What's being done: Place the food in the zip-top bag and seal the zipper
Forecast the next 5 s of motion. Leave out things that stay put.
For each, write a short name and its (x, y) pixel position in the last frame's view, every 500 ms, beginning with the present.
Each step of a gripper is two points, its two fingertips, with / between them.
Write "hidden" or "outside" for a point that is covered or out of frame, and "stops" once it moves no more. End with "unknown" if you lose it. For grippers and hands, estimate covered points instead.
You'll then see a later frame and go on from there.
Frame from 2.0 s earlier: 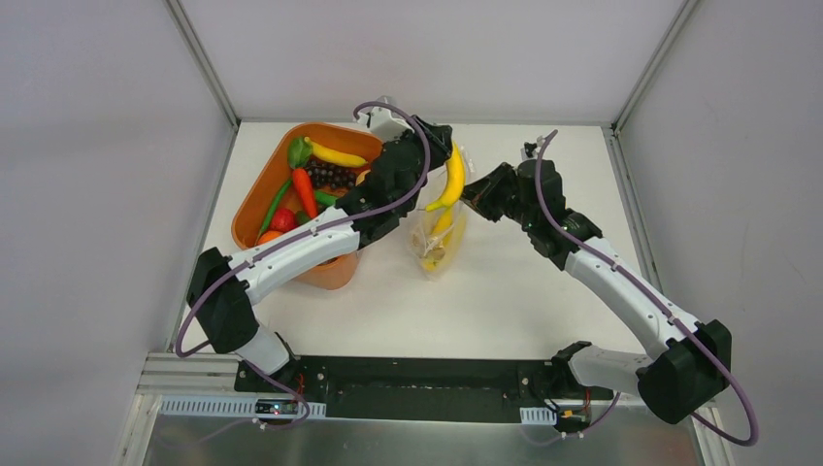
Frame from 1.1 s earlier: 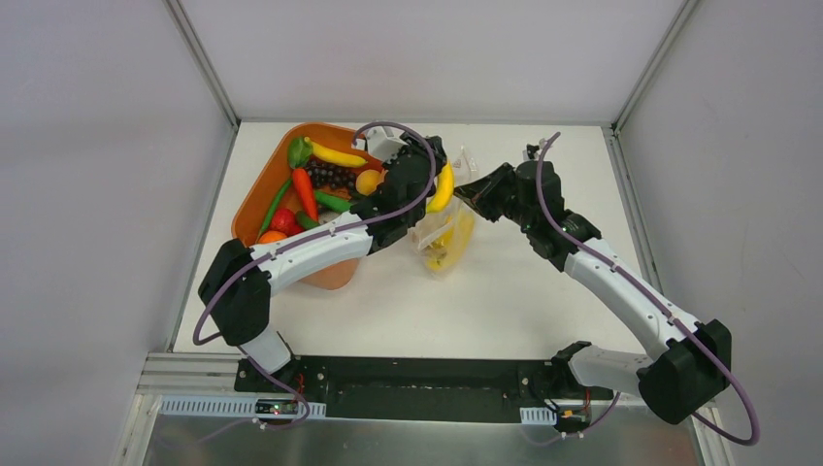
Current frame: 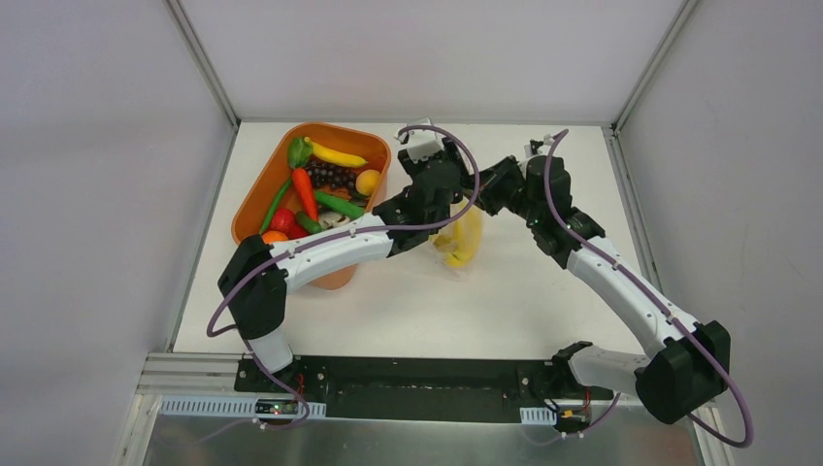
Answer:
clear zip-top bag: (457, 219) (451, 216) (451, 216) (451, 217) (451, 218) (451, 218) (451, 218) (450, 219) (445, 222) (447, 225) (443, 232)
yellow banana: (458, 216) (450, 218) (451, 218) (451, 218) (450, 219) (450, 220) (450, 221) (449, 224) (445, 232) (445, 237) (443, 247)
orange carrot with green leaves: (304, 180) (304, 180) (304, 180) (304, 180) (303, 180) (307, 175) (344, 168) (381, 187) (412, 216) (431, 220) (427, 219)
robot's left gripper: (430, 154)/(452, 148) (399, 147)/(440, 141) (332, 157)/(372, 149) (287, 194)/(321, 181) (302, 206)/(312, 201) (302, 188)/(311, 184) (339, 186)/(347, 182) (379, 207)/(386, 208) (405, 239)/(411, 239) (425, 242)/(432, 240) (420, 233)/(429, 232)
robot's right gripper: (453, 181)/(453, 181) (466, 184)/(466, 184) (469, 185)/(469, 185) (466, 188)/(466, 188) (466, 190)/(466, 190) (465, 191)/(465, 191) (465, 191)/(465, 191) (462, 194)/(462, 194) (451, 200)/(451, 200) (454, 203)/(454, 203) (446, 219)/(446, 219)

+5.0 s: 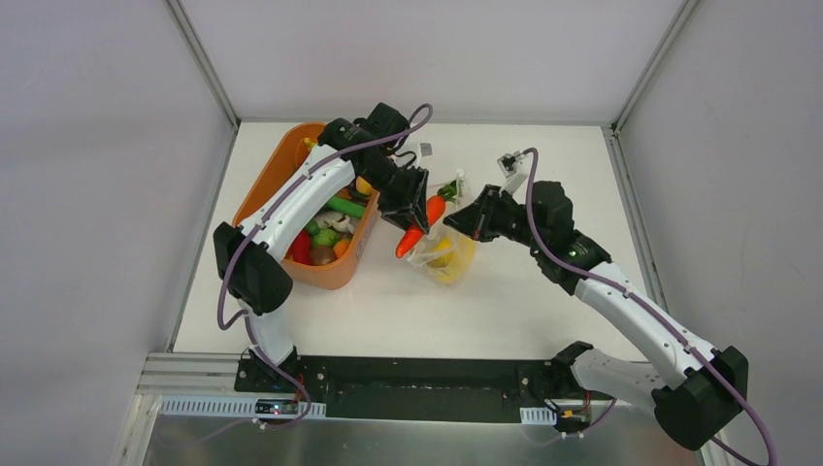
yellow banana: (442, 248) (444, 252) (445, 256) (446, 260) (444, 258) (441, 255) (447, 247) (457, 244) (452, 238) (441, 229) (449, 237)
orange carrot with green leaves: (427, 219) (431, 227) (435, 236) (440, 244) (435, 239) (430, 233) (435, 239) (440, 236) (433, 234) (425, 238) (434, 244)
robot's left gripper: (421, 232)/(429, 231) (424, 242)/(433, 242) (429, 244)/(437, 245) (420, 239)/(435, 240) (398, 229)/(412, 233) (402, 230)/(421, 230) (414, 216)/(428, 216) (421, 202)/(421, 202) (427, 224)/(427, 224) (408, 213)/(424, 212) (323, 201)/(359, 194)
robot's right gripper: (445, 220)/(445, 220) (442, 223)/(442, 223) (442, 223)/(442, 223) (445, 222)/(445, 222) (448, 213)/(448, 213) (457, 219)/(457, 219) (451, 210)/(451, 210) (453, 201)/(453, 201) stops

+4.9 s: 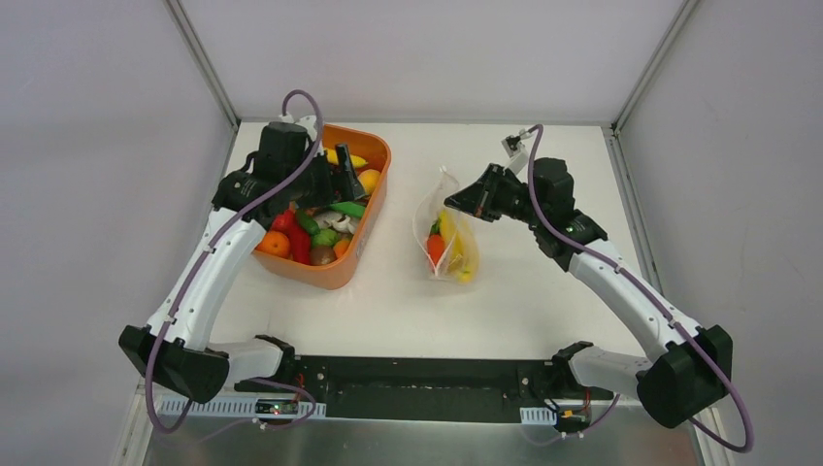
yellow banana: (451, 237) (434, 234) (435, 234) (437, 234) (437, 234) (439, 233) (446, 232) (438, 236) (438, 245) (441, 253) (444, 249)
orange carrot with green leaves: (436, 245) (419, 243) (422, 244) (424, 245) (424, 245) (425, 244) (430, 238) stops
green chili pepper: (306, 220) (306, 220) (306, 215) (306, 208) (379, 187) (398, 195) (402, 211) (416, 211) (428, 210) (436, 213) (438, 219)
robot's left gripper: (331, 197)/(365, 191) (298, 230)/(334, 220) (311, 226)/(317, 224) (315, 210)/(318, 209) (366, 210)/(368, 210) (373, 216)/(375, 217) (380, 238)/(382, 239) (403, 222)/(406, 223) (411, 222)/(414, 223) (431, 220)/(433, 220) (433, 220)/(437, 221)

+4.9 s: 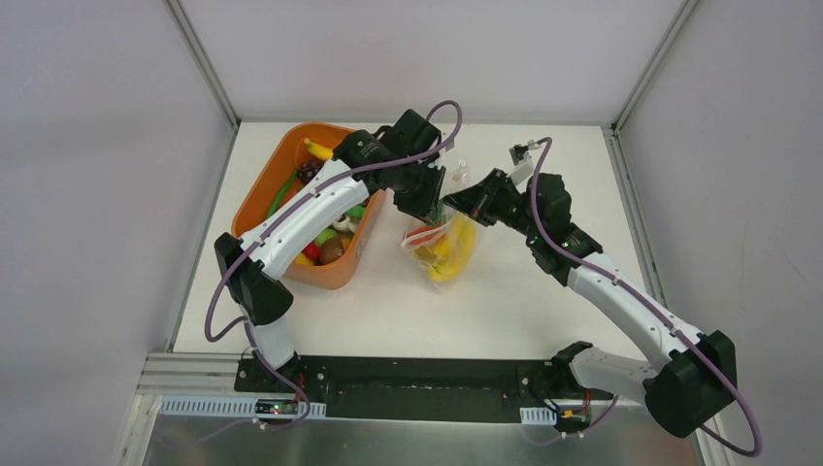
green chili pepper: (437, 218) (441, 227) (444, 234) (445, 234) (445, 234) (450, 239) stops
yellow banana: (336, 154) (336, 154) (336, 154) (336, 154) (336, 154) (336, 154) (336, 154) (337, 156) (339, 159) (339, 160) (373, 168)
robot's left gripper: (433, 220)/(437, 221) (433, 223)/(449, 227) (414, 213)/(443, 221) (333, 200)/(372, 195) (289, 202)/(326, 186) (291, 153)/(321, 141) (291, 142)/(319, 139) (306, 141)/(318, 140) (313, 146)/(313, 146) (309, 157)/(309, 157) (349, 173)/(349, 173)

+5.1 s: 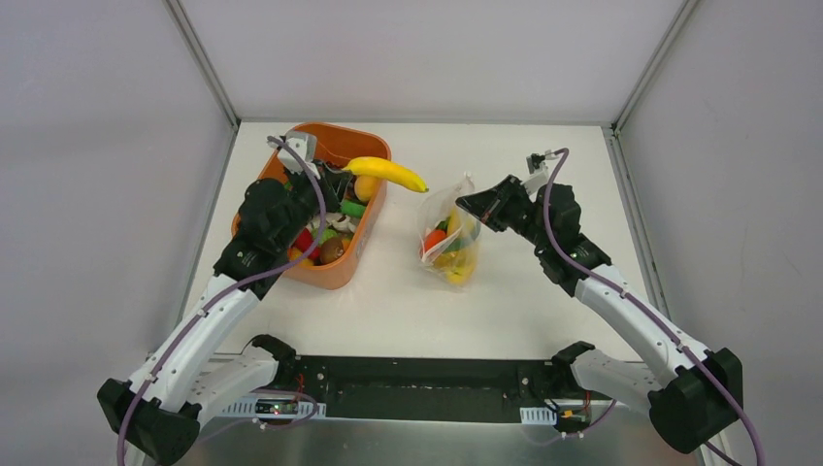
clear zip-top bag: (450, 234) (450, 234) (450, 234) (461, 230) (462, 234) (461, 240) (467, 249) (459, 242) stops
yellow banana: (451, 247) (451, 248) (451, 248) (468, 247) (471, 254) (471, 263) (482, 271) (470, 264) (463, 260) (468, 263) (469, 264)
orange carrot with green leaves: (436, 238) (436, 239) (436, 239) (447, 238) (449, 243) (447, 249) (450, 260) (440, 254) stops
green chili pepper: (451, 243) (451, 244) (451, 245) (464, 237) (465, 241) (464, 248) (472, 258) (459, 251) (453, 248) (458, 250) (460, 252)
yellow banana: (386, 171) (409, 188) (433, 206) (447, 209) (455, 219) (460, 231) (464, 239) (462, 236) stops
robot's left gripper: (349, 171)/(349, 171) (376, 184)/(376, 184) (398, 186)/(398, 186) (412, 192)/(412, 192) (410, 186)/(410, 186) (424, 193)/(424, 193) (424, 218)/(425, 218) (430, 229)/(446, 231) (423, 237)/(444, 244) (345, 202)/(386, 209) (288, 210)/(328, 201)

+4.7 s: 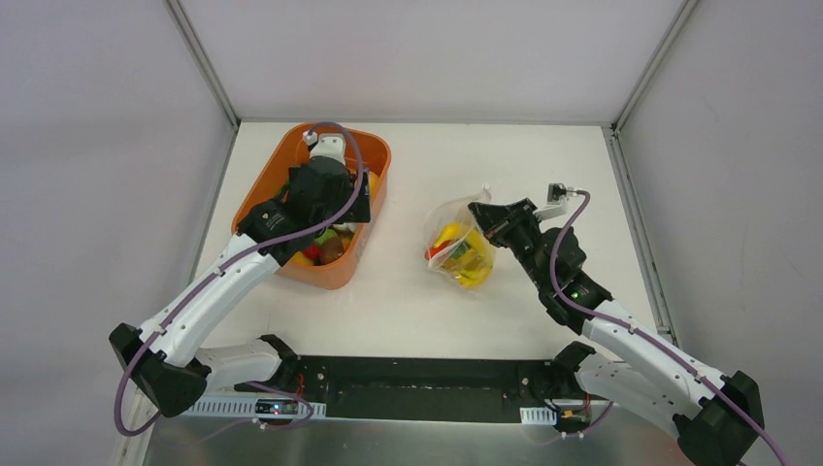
yellow banana: (458, 237) (455, 238) (455, 238) (455, 238) (455, 238) (455, 238) (455, 238) (455, 240) (458, 241) (467, 242) (480, 241)
round orange fruit: hidden (273, 243) (275, 243) (285, 242) (294, 236) (325, 212) (398, 205) (445, 211) (451, 222) (455, 225) (457, 229)
robot's left gripper: (323, 199)/(364, 201) (273, 218)/(311, 206) (259, 239)/(293, 220) (268, 242)/(293, 227) (281, 234)/(298, 223) (313, 207)/(331, 197) (387, 199)/(404, 198) (436, 204)/(454, 206) (443, 216)/(461, 220) (462, 213)/(481, 212) (447, 216)/(476, 221)

